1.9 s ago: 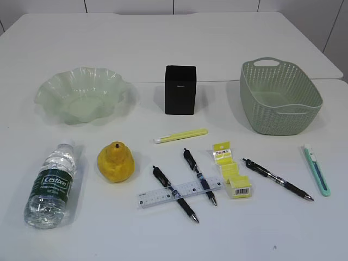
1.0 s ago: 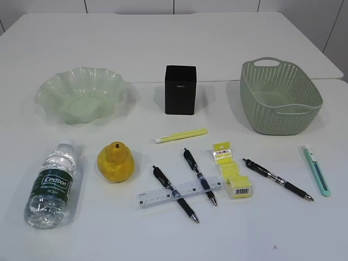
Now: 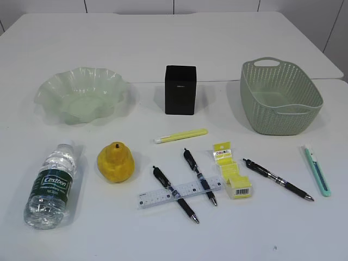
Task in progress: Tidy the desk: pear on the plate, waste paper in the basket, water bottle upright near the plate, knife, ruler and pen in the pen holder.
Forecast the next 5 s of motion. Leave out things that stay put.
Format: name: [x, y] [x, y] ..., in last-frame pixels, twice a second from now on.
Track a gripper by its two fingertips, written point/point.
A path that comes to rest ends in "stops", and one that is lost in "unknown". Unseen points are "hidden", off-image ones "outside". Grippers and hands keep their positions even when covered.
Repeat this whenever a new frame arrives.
yellow pear: [116, 162] [116, 162] [116, 162] [116, 162] [116, 162] [116, 162] [116, 162] [116, 162] [116, 162] [119, 146] [122, 121]
robot's left gripper: outside outside outside outside [43, 71]/[72, 81] [98, 117]/[123, 132] [103, 132]/[126, 148] [106, 141]/[129, 157] [109, 145]/[127, 158] [112, 148]/[122, 155] [117, 105]/[128, 112]
robot's right gripper: outside outside outside [335, 135]/outside [325, 146]/[347, 143] [323, 138]/[345, 135] [320, 146]/[342, 143] stops

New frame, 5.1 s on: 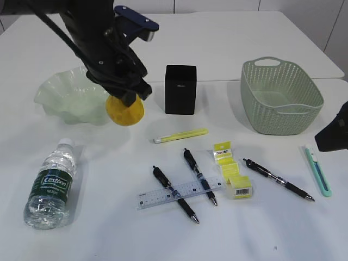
yellow pear: [125, 107] [95, 71] [71, 64] [81, 80] [81, 87] [82, 94] stops
robot's left gripper: [118, 91]/[129, 98] [86, 56]/[99, 61] [59, 52]/[71, 53] [68, 70]/[80, 70] [71, 87]/[83, 87] [63, 84]/[86, 83] [42, 55]/[68, 55] outside/[27, 55] outside outside outside
robot's right gripper: [319, 146]/[341, 144] [319, 146]/[341, 143] [320, 147]/[342, 144] [321, 152]/[343, 149] [318, 157]/[339, 154] [318, 157]/[339, 154] [318, 157]/[339, 154] [315, 157]/[336, 155] [312, 161]/[333, 161] [307, 145]/[329, 144] [251, 127]/[272, 122]

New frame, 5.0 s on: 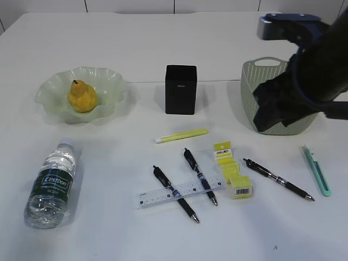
yellow waste paper packaging: [232, 171] [232, 171] [232, 171] [232, 171] [232, 171] [232, 172] [234, 174] stops
robot's right gripper: [257, 127]/[277, 122] [224, 153]/[243, 147] [219, 166]/[239, 161] [216, 169]/[239, 164] [216, 168]/[239, 164] [215, 169]/[238, 164] [215, 172]/[238, 167] [222, 171]/[232, 168] [222, 171]/[232, 169] [228, 170]/[228, 170] [232, 175]/[232, 175]

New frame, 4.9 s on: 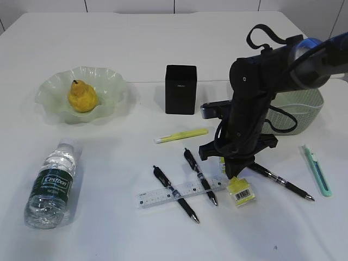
yellow waste paper packaging: [237, 181] [232, 159] [245, 124] [271, 78] [278, 81] [270, 98] stops
robot's left gripper: outside outside outside outside outside outside outside outside outside outside/[16, 150] [26, 167]/[57, 164]
robot's right gripper: [231, 174]/[231, 174] [229, 164]/[229, 164] [220, 115]/[220, 115] [263, 65]/[263, 65] [280, 69]/[282, 70] [269, 68]/[289, 70] [278, 62]/[301, 63] [293, 66]/[319, 66] [284, 133]/[310, 127] [299, 138]/[326, 132] [297, 135]/[325, 128]

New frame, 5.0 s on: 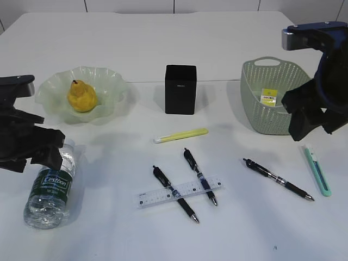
clear water bottle with green label: [52, 186] [52, 186] [52, 186] [52, 185] [55, 181] [55, 173] [54, 157] [52, 140] [49, 117] [56, 95] [70, 101]
robot's left gripper: [26, 167]/[57, 164] [32, 168]/[64, 164] [38, 178]/[69, 173] [43, 182]/[72, 178] [46, 180]/[69, 177] [54, 172]/[76, 168] [51, 150]/[72, 149] [52, 133]/[73, 137] [34, 110]/[54, 112] [52, 90]/[70, 93] [59, 102]/[75, 106]

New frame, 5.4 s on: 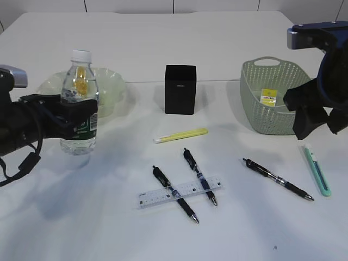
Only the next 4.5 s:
clear water bottle with green label: [79, 105] [101, 109] [105, 115] [104, 116] [103, 116] [102, 117] stops
robot's left gripper: [78, 99]/[93, 104] [100, 100]/[113, 105] [104, 110]/[116, 115] [106, 111]/[119, 117] [105, 121]/[120, 127] [104, 122]/[120, 130] [101, 93]/[119, 103] [95, 68]/[114, 80] [70, 32]/[93, 40] outside/[24, 41]
robot's right gripper: [301, 133]/[330, 128] [310, 130]/[339, 123] [307, 126]/[336, 119] [309, 125]/[338, 117] [310, 125]/[339, 117] [311, 125]/[339, 117] [311, 125]/[339, 117] [311, 125]/[340, 117] [313, 127]/[342, 119] [314, 127]/[342, 119]

